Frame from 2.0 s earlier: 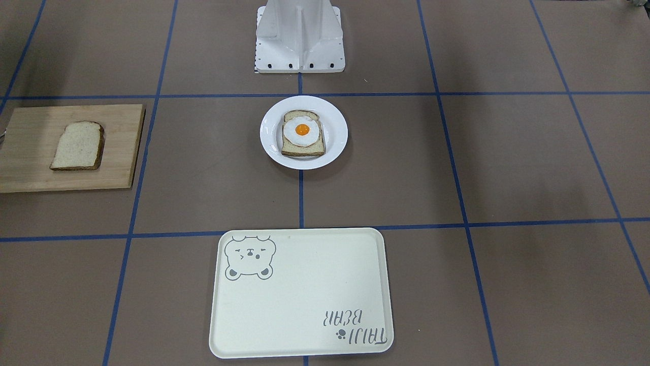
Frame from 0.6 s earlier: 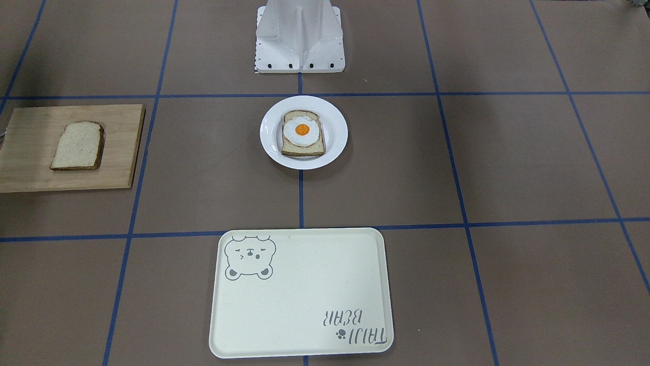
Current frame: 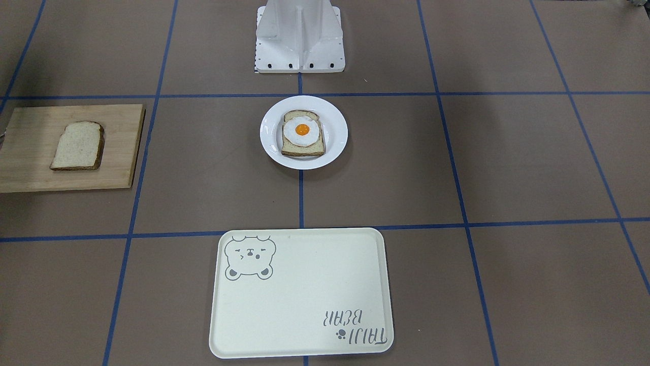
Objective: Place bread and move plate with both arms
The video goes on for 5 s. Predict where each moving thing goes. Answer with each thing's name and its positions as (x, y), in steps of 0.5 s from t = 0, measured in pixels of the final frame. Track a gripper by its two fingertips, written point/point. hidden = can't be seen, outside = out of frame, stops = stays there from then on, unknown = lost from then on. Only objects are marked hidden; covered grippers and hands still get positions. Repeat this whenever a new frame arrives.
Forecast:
plain bread slice: (78, 145) (78, 145) (78, 145) (78, 145) (78, 145) (79, 145) (79, 143) (78, 140) (72, 134) (78, 130) (114, 133)
robot's right gripper: outside (1, 155)/outside (53, 144)/(19, 150) (63, 150)/(41, 154) (63, 157)/(43, 161) (67, 162)/(49, 165) (57, 163)/(57, 163) (56, 158)/(56, 158) (45, 144)/(45, 144) (43, 134)/(43, 134) (54, 130)/(54, 130)

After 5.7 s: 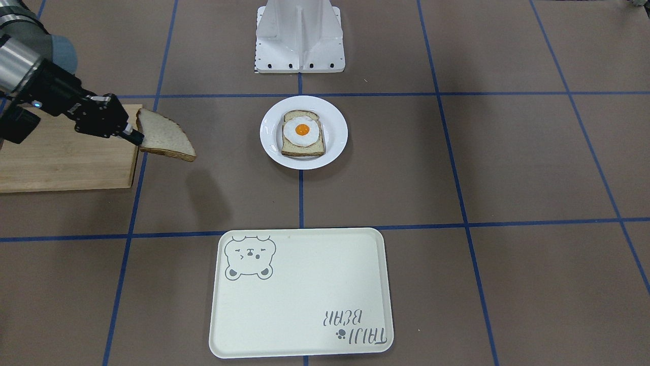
plain bread slice: (165, 136) (244, 117) (300, 107) (307, 119) (307, 123) stops
robot's left gripper: outside outside outside outside outside outside outside outside/(646, 104) (615, 131)/(578, 111) (520, 124)/(494, 106) (440, 127)/(418, 110)
robot's right gripper: (142, 139)/(141, 139) (234, 111)/(234, 111) (290, 103)/(290, 103) (293, 117)/(292, 117) (289, 125)/(288, 125) (291, 127)/(275, 136) (249, 150)/(218, 162) (133, 186)/(91, 194) (10, 177)/outside outside outside

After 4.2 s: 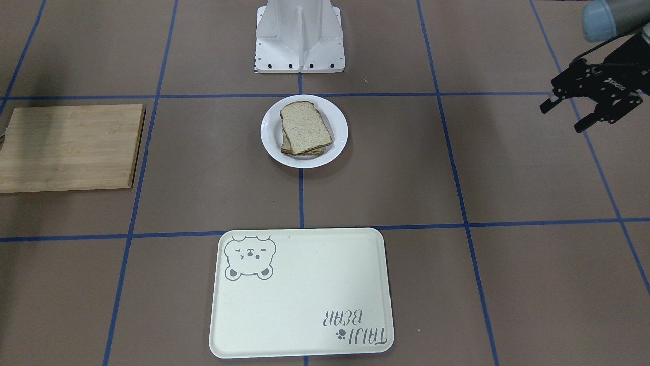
plain bread slice: (306, 127) (306, 127) (306, 127) (306, 127) (306, 127) (302, 127) (299, 126) (297, 125) (288, 125) (277, 126) (272, 145)
white round plate: (304, 132) (304, 132) (304, 132) (304, 132) (304, 132) (301, 132) (298, 131) (296, 130) (287, 131) (275, 133) (270, 152)
bread slice with fried egg: (303, 133) (303, 133) (303, 133) (303, 133) (303, 133) (300, 133) (297, 133) (295, 132) (286, 134) (275, 135) (270, 156)
robot's left gripper: (580, 129)/(547, 111) (490, 125)/(467, 107) (413, 124)/(391, 107) (365, 120)/(343, 104) (347, 129)/(329, 116) (340, 129)/(328, 121) (337, 128)/(331, 124) (334, 126)/(333, 125) (332, 122)/(331, 122) (317, 117)/(316, 117) (310, 133)/(310, 133)

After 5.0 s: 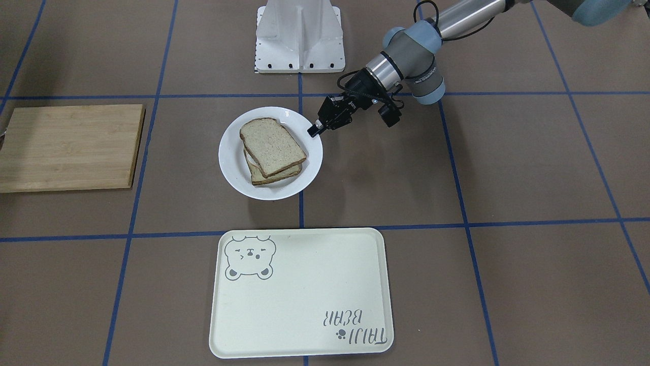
plain bread slice: (272, 146) (291, 219) (306, 274) (309, 286) stops
white round plate: (270, 154) (290, 227) (309, 283) (312, 297) stops
bread slice with fried egg: (270, 158) (290, 232) (309, 286) (312, 299) stops
robot's left gripper: (311, 135)/(310, 135) (324, 189)/(324, 189) (337, 248)/(337, 249) (332, 254)/(331, 255) (339, 218)/(324, 225) (348, 181)/(323, 181) (386, 149)/(349, 144) (457, 143)/(417, 135) (586, 158)/(541, 144) outside outside

